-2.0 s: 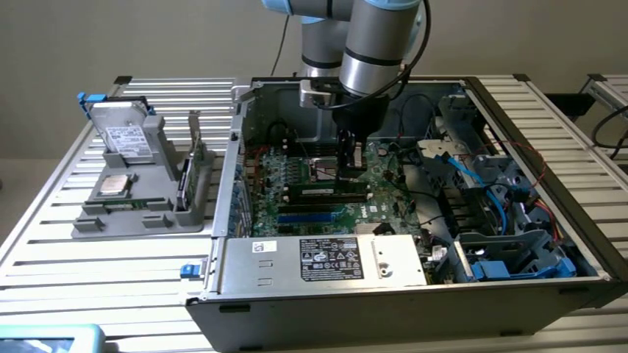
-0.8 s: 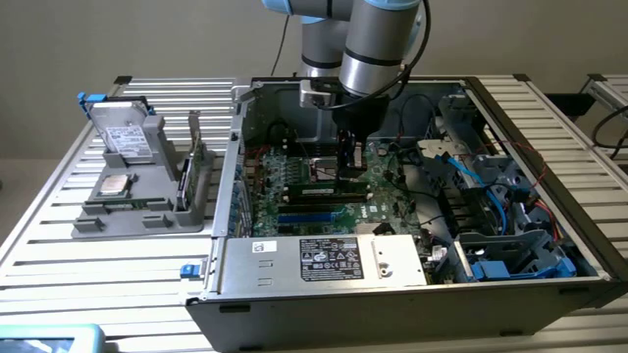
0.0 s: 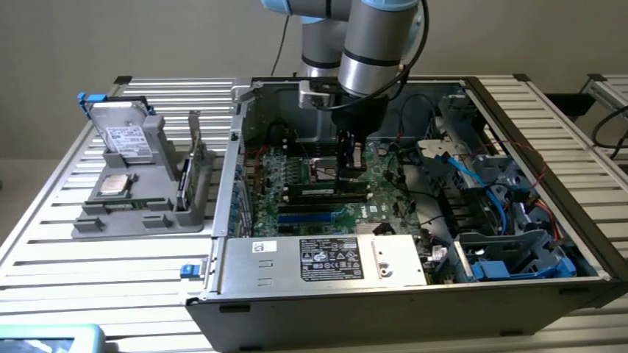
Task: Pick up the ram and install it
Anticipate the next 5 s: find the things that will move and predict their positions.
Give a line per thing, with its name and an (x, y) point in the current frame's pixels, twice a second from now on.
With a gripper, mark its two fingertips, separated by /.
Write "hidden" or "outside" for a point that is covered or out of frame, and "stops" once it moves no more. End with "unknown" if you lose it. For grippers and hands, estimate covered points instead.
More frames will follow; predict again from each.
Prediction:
gripper: (340, 186)/(340, 187) (340, 186)/(340, 187) (340, 187)/(340, 188) (340, 188)/(340, 188) (340, 188)/(340, 189) (340, 188)/(340, 189) (339, 185)/(341, 192) (341, 182)/(342, 191) (345, 180)/(347, 189) (348, 178)/(350, 186) (352, 177)/(354, 186)

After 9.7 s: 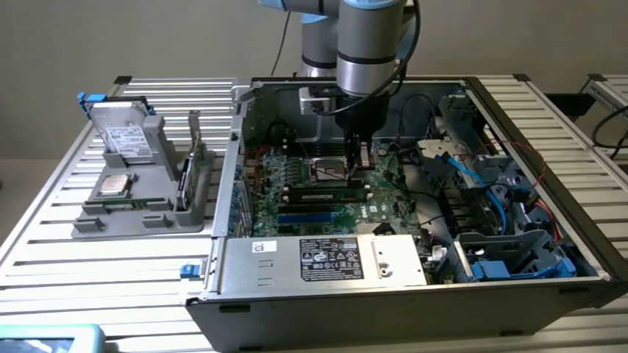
gripper: (354, 187)/(354, 187) (353, 187)/(353, 187) (353, 188)/(353, 188) (353, 189)/(353, 189) (352, 189)/(352, 189) (350, 186)/(350, 186) (338, 186)/(338, 186) (325, 186)/(325, 186) (317, 187)/(317, 187) stops

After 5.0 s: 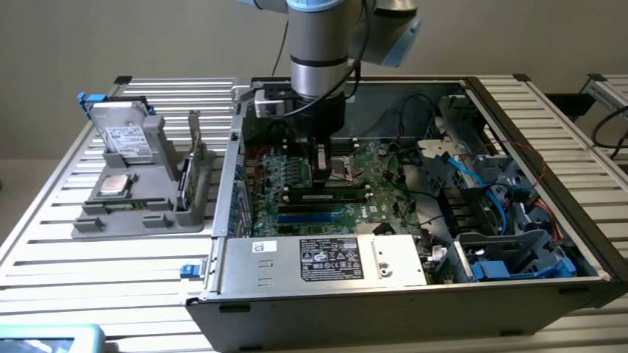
gripper: (318, 189)/(318, 189) (318, 189)/(318, 190) (318, 190)/(318, 190) (318, 190)/(318, 191) (318, 190)/(318, 190) (320, 185)/(320, 185) (325, 183)/(325, 184) (330, 183)/(330, 183) stops

